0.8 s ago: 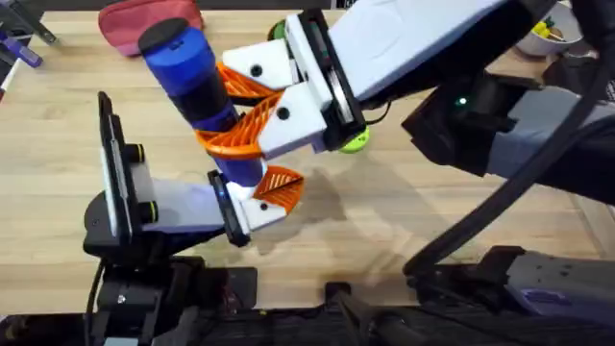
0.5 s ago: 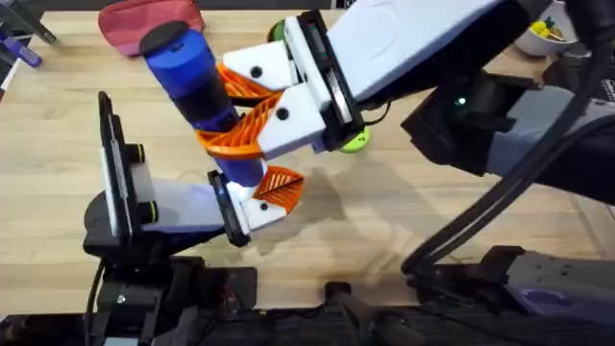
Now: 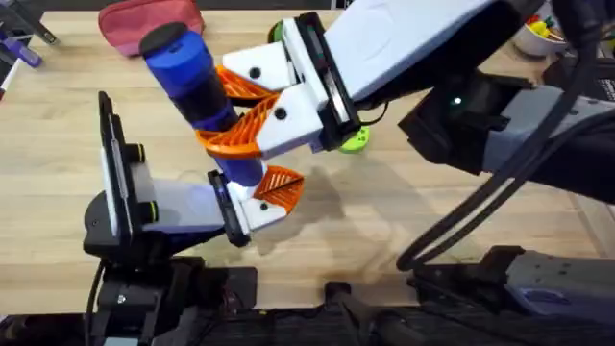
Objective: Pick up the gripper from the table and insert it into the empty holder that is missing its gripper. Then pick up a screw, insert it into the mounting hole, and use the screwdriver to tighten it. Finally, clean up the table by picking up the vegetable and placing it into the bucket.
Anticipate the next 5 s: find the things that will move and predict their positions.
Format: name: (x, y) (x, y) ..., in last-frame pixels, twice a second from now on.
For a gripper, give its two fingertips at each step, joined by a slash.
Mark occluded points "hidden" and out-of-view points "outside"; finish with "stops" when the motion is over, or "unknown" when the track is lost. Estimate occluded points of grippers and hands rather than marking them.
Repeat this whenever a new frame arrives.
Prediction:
blue electric screwdriver: (205, 107) (184, 66) (221, 48) (358, 37) (438, 73) (428, 100) (419, 108) stops
right gripper: (193, 83)/(196, 133) (169, 41)/(165, 89) (199, 4)/(190, 42) (338, 2)/(327, 22) (421, 62)/(407, 81) (408, 87)/(401, 108) (404, 98)/(400, 117) (414, 85)/(397, 111) (424, 74)/(400, 102) (433, 64)/(406, 90) (443, 54)/(412, 79)

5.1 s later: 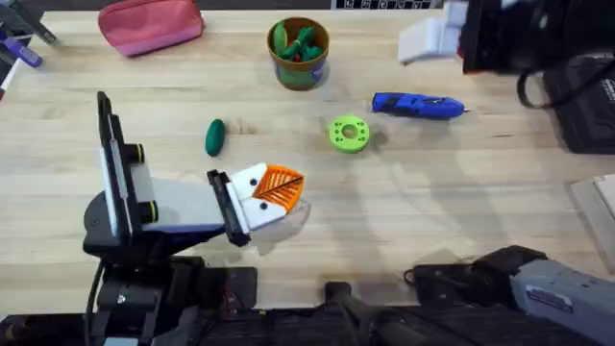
dark green toy cucumber: (215, 137) (215, 137) (215, 137) (215, 137) (215, 137) (215, 137) (218, 129) (233, 85) (247, 41) (269, 24) (301, 48)
left gripper: (304, 175)/(305, 179) (281, 149)/(302, 173) (240, 121)/(285, 157) (162, 101)/(225, 117) (158, 113)/(210, 117) (174, 127)/(225, 130) (191, 129)/(239, 131) (213, 84)/(251, 87) (236, 39)/(263, 42) (260, 23)/(284, 26) (287, 51)/(320, 51)

